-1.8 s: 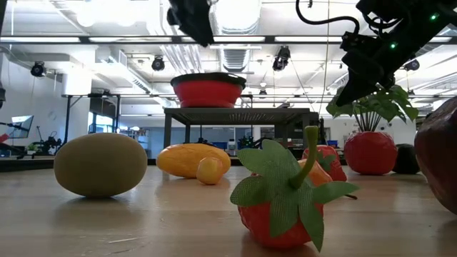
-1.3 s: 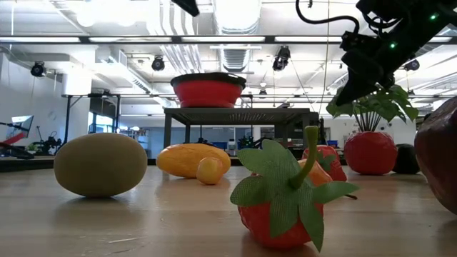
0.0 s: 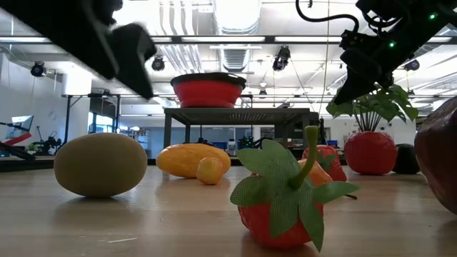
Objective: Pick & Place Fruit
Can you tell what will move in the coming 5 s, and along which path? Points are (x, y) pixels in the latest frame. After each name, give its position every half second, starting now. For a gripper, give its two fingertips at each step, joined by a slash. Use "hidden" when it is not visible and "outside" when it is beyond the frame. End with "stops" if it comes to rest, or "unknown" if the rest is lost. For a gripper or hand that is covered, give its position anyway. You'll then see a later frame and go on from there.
brown kiwi: (101, 165) (104, 164) (125, 136) (145, 108) (166, 80) (201, 57) (237, 35) hidden hidden hidden hidden
robot's left gripper: (148, 96)/(115, 77) (131, 147)/(92, 144) (128, 184)/(83, 196) (128, 177)/(89, 184) (184, 92)/(164, 100) (242, 3)/(246, 11) (234, 37)/(242, 42) (222, 67)/(231, 68) (212, 90)/(221, 91) (209, 93)/(219, 95) (206, 82)/(216, 83)

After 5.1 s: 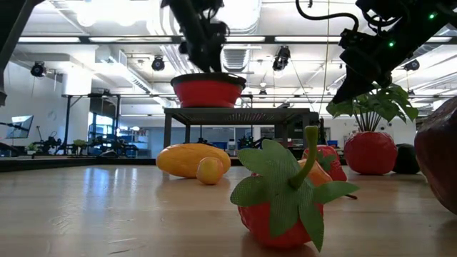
oblong yellow-orange mango: (193, 161) (193, 161) (193, 161) (193, 161) (193, 161) (193, 161) (193, 161) (193, 161) (195, 158) (213, 118) (245, 7)
robot's left gripper: (209, 74)/(219, 74) (222, 42)/(228, 43) (216, 48)/(220, 50) (207, 96)/(214, 100) (202, 126)/(212, 128) (199, 139)/(209, 141) (186, 160)/(196, 163) (184, 166)/(192, 170) (184, 167)/(191, 170) (210, 130)/(217, 127) (243, 2)/outside

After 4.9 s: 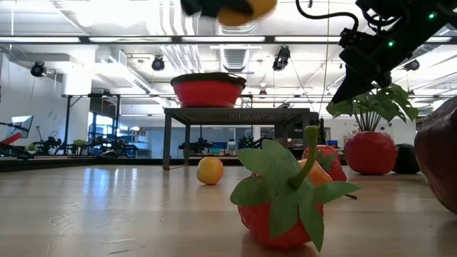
oblong yellow-orange mango: (245, 7) hidden (217, 41) (216, 65) (211, 78) hidden hidden hidden hidden hidden hidden
robot's left gripper: (240, 22)/(249, 13) outside (211, 36)/(222, 35) (209, 68)/(219, 71) (204, 79)/(211, 83) (200, 82)/(207, 87) (200, 83)/(207, 88) (199, 77)/(206, 83) (211, 50)/(217, 52) (221, 47)/(221, 48) (222, 97)/(226, 99)

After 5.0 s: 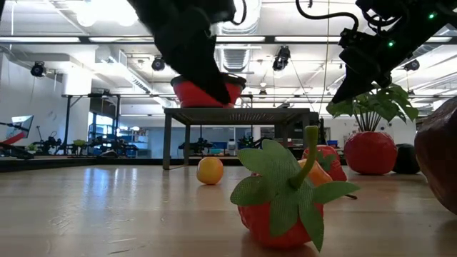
small round orange fruit: (210, 171) (210, 171) (210, 171) (210, 171) (210, 171) (210, 171) (216, 120) (222, 57) hidden (219, 44) hidden
robot's left gripper: (222, 97)/(226, 99) (216, 128)/(224, 125) (212, 145)/(217, 148) (209, 165)/(213, 173) (208, 172)/(213, 181) (209, 173)/(213, 180) (209, 174)/(212, 178) (224, 102)/(228, 104) (215, 9)/(221, 8) (215, 32)/(222, 30) (219, 61)/(225, 61)

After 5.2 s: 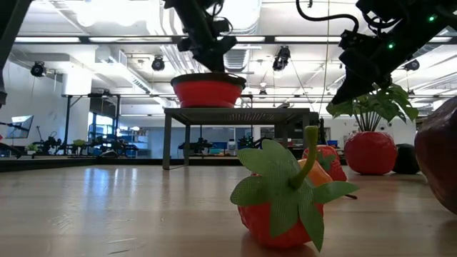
red strawberry with large green leaves and stem: (283, 199) (283, 199) (283, 199) (283, 199) (283, 199) (283, 199) (283, 199) (283, 199) (283, 199) (281, 199) (273, 198)
robot's left gripper: (215, 71)/(221, 72) (206, 89)/(212, 91) (208, 91)/(215, 92) (210, 78)/(219, 77) (205, 50)/(212, 47) (205, 3)/outside (168, 25)/(169, 11) (153, 37)/(152, 23) (152, 40)/(150, 28) stops
robot's right gripper: (333, 104)/(333, 104) (333, 104)/(333, 104) (333, 104)/(333, 104) (333, 104)/(333, 104) (330, 103)/(330, 103) (311, 55)/(311, 55) (316, 12)/(316, 12) outside (377, 52)/(318, 71) (346, 136)/(306, 128) (313, 151)/(291, 144)

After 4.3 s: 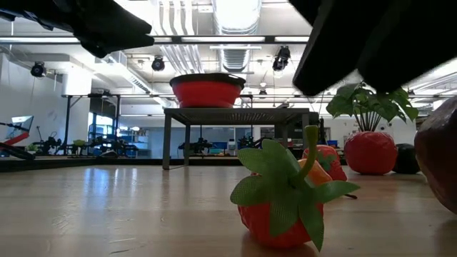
red strawberry with large green leaves and stem: (283, 199) (276, 198) (269, 198) (262, 165) (256, 29) (245, 4) hidden (216, 0) (213, 1) (212, 0) (210, 7)
robot's left gripper: (152, 40)/(150, 28) (152, 42)/(149, 30) (151, 43)/(149, 31) (151, 43)/(149, 31) (152, 41)/(145, 27) (174, 9)/outside (222, 10)/outside (232, 8)/outside outside outside outside
robot's right gripper: (351, 86)/(302, 92) (326, 151)/(297, 142) (294, 143)/(280, 140) (288, 138)/(287, 138) outside outside outside outside outside outside outside

